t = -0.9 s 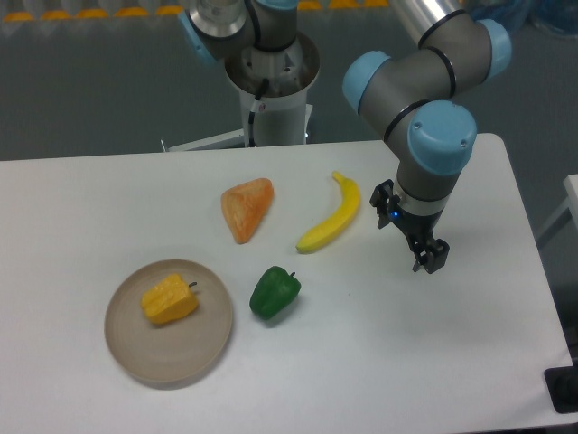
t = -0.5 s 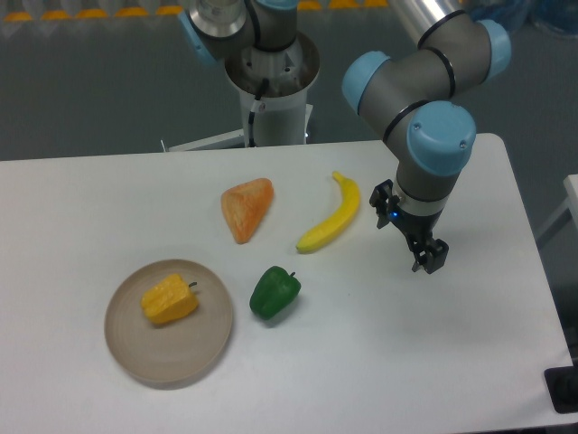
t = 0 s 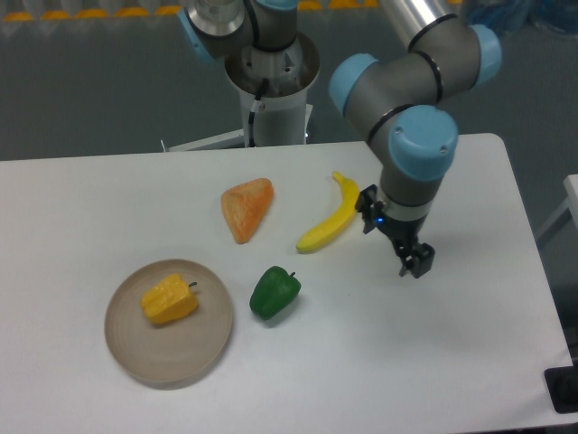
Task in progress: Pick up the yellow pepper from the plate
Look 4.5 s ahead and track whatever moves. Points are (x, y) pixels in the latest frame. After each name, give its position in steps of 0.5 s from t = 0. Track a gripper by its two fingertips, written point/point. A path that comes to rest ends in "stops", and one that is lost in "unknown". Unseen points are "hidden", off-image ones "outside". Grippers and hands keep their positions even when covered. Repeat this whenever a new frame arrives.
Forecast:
yellow bell pepper: (169, 299) (169, 299) (169, 299) (169, 299) (169, 300) (168, 302) (182, 299) (239, 280) (326, 255) (377, 245)
gripper: (407, 270)/(374, 230) (320, 284)/(285, 246) (228, 294)/(197, 257) (191, 303)/(164, 265) (186, 306)/(159, 269) (179, 312)/(162, 288) (169, 308)/(160, 296) (249, 276)/(236, 264) (338, 258)/(323, 247) (399, 244)/(385, 232)

